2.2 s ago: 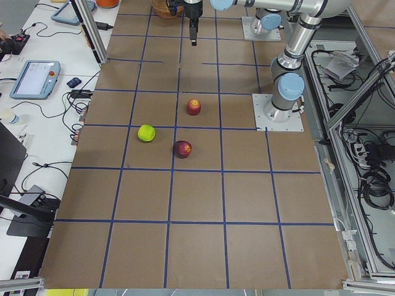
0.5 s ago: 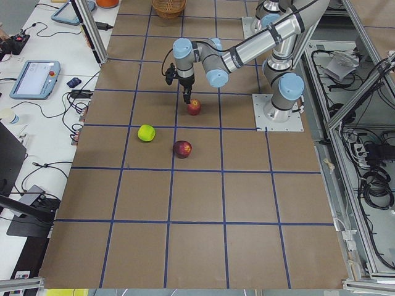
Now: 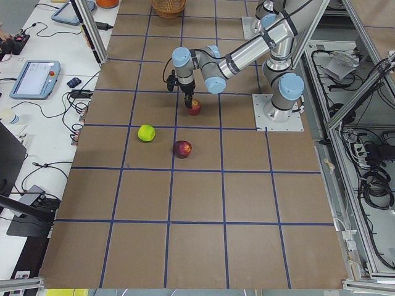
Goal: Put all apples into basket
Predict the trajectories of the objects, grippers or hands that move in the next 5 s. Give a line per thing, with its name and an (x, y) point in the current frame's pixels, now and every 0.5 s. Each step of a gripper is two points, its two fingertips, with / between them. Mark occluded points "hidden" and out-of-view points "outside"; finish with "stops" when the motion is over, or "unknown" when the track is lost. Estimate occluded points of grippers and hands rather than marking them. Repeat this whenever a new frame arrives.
red-yellow apple: (194, 107) (191, 101) (188, 95) (184, 70) (181, 60) (179, 59) (178, 59) (178, 59) (178, 59) (178, 59) (176, 43)
dark red apple: (182, 149) (182, 149) (182, 149) (182, 149) (182, 149) (182, 149) (182, 149) (182, 150) (182, 151) (183, 152) (180, 124)
robot's left gripper: (191, 108)/(192, 95) (193, 110)/(194, 98) (190, 106)/(190, 96) (184, 75)/(183, 65) (183, 59)/(181, 50) (178, 61)/(177, 49) (166, 76)/(167, 63) (165, 125)/(171, 111) (174, 148)/(181, 134) (177, 157)/(183, 142) (179, 145)/(182, 133)
robot's right gripper: outside outside outside outside outside outside (183, 9)/(184, 1) (175, 34)/(178, 26) (175, 56)/(179, 48) (176, 61)/(180, 53) (177, 64)/(180, 56)

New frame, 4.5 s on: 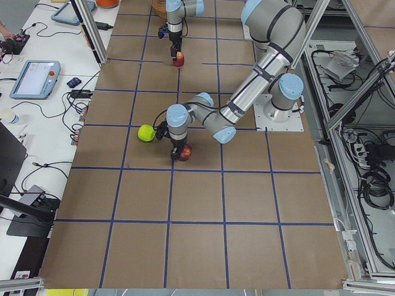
red-yellow apple: (178, 59) (176, 42) (174, 25) (173, 12) hidden hidden hidden hidden hidden hidden hidden
dark red apple: (183, 152) (180, 123) (178, 94) (176, 71) (179, 63) (180, 58) (180, 59) (180, 59) (180, 59) (180, 59) hidden
green apple: (146, 133) (146, 133) (146, 133) (146, 133) (146, 133) (146, 133) (146, 133) (146, 133) (146, 133) (146, 133) (148, 120)
robot's left gripper: (177, 157)/(183, 143) (179, 144)/(182, 131) (177, 106)/(177, 94) (174, 70)/(171, 60) (182, 61)/(178, 52) (177, 67)/(173, 56) (166, 107)/(166, 92) (153, 146)/(156, 130) (151, 141)/(154, 125) (148, 140)/(151, 124) (144, 138)/(147, 123)
robot's right gripper: (176, 61)/(180, 53) (177, 64)/(180, 56) (173, 51)/(177, 44) (170, 9)/(174, 3) outside outside outside outside outside (169, 12)/(169, 4) (175, 40)/(175, 32)

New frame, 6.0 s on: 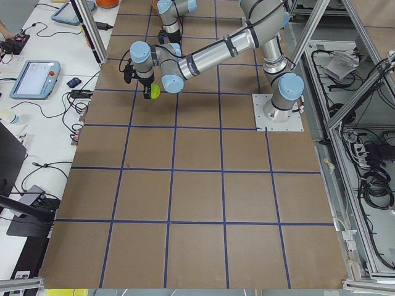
green apple: (152, 91) (158, 87) (163, 73) (168, 57) (174, 57) (178, 61) stops
robot's left gripper: (149, 98)/(150, 85) (155, 94)/(155, 81) (158, 90)/(157, 78) (165, 63)/(164, 51) (178, 62)/(175, 51) (178, 63)/(175, 51) (175, 59)/(171, 46) (182, 51)/(181, 39) (188, 54)/(188, 42) (185, 57)/(187, 44) (189, 55)/(192, 43)
robot's right gripper: (183, 62)/(182, 54) (181, 62)/(180, 56) (177, 27)/(178, 20) outside (173, 0)/outside (174, 3)/outside outside (172, 5)/outside (173, 31)/(176, 24) (177, 53)/(178, 46) (177, 64)/(177, 56)

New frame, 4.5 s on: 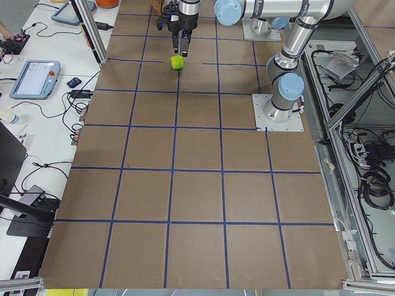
green apple: (177, 62) (177, 62) (177, 61) (176, 59) (175, 53) hidden hidden hidden hidden hidden hidden
robot's left gripper: (185, 57)/(187, 44) (189, 55)/(192, 43) (193, 52)/(196, 39) (188, 50)/(191, 37) (186, 41)/(189, 27) (191, 44)/(193, 31) (194, 45)/(196, 32) (188, 45)/(191, 32) (187, 47)/(191, 34) (190, 50)/(194, 37) (187, 52)/(191, 40)
robot's right gripper: (177, 54)/(178, 46) (177, 64)/(177, 56) (176, 66)/(176, 57) (176, 68)/(176, 59) (174, 60)/(174, 52) (170, 22)/(173, 14) (171, 3)/outside (170, 5)/outside (170, 7)/(172, 0) (170, 5)/outside outside

